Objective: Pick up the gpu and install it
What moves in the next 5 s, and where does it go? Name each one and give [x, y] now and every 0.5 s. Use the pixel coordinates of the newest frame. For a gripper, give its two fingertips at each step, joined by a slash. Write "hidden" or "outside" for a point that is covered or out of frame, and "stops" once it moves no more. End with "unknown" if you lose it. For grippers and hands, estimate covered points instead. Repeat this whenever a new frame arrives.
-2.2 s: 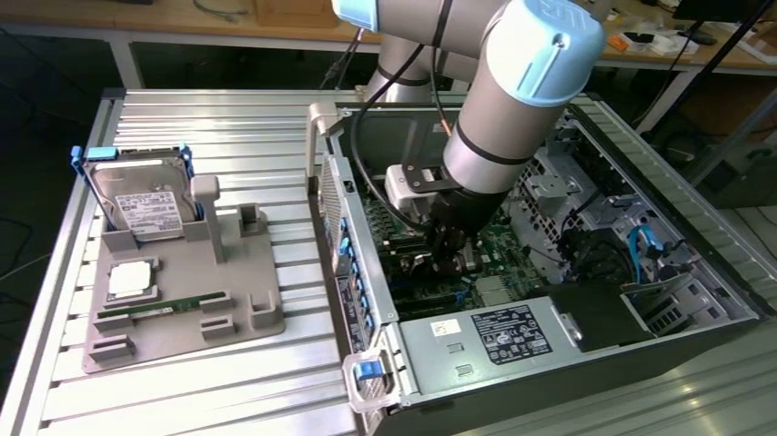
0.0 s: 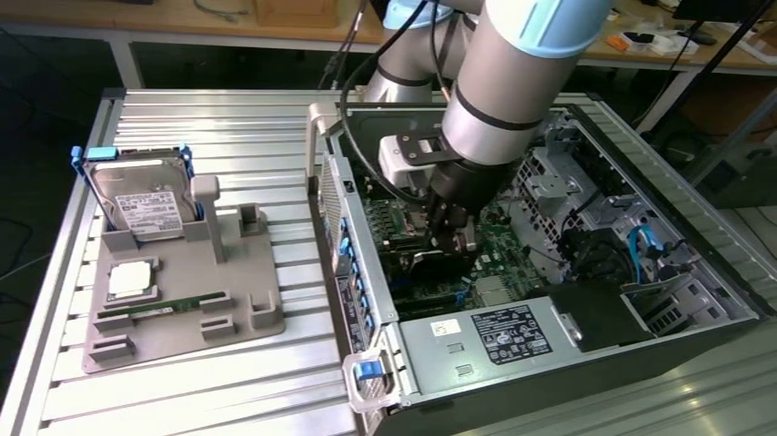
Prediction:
gripper: [430, 243]/[430, 244] [427, 241]/[427, 241] [422, 240]/[422, 241] [418, 240]/[418, 241] [409, 239]/[409, 240] [400, 237]/[400, 238] [401, 234]/[401, 235] [401, 230]/[401, 231] [400, 228]/[400, 228] [395, 226]/[396, 227] [390, 226]/[390, 226]

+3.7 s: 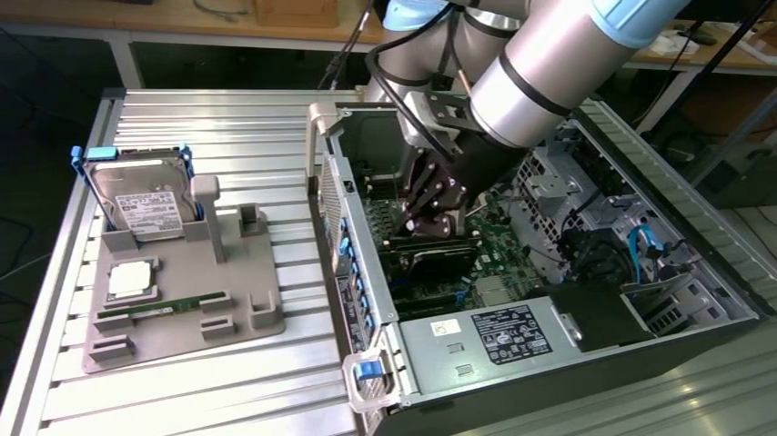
gripper: [401, 229]/[401, 229] [398, 227]/[398, 228] [395, 226]/[395, 227] [386, 226]/[386, 226] [377, 227]/[377, 228] [374, 230]/[374, 230] [373, 230]/[373, 230] [373, 229]/[373, 230] [373, 229]/[373, 230] [374, 227]/[374, 228] [375, 234]/[375, 234]

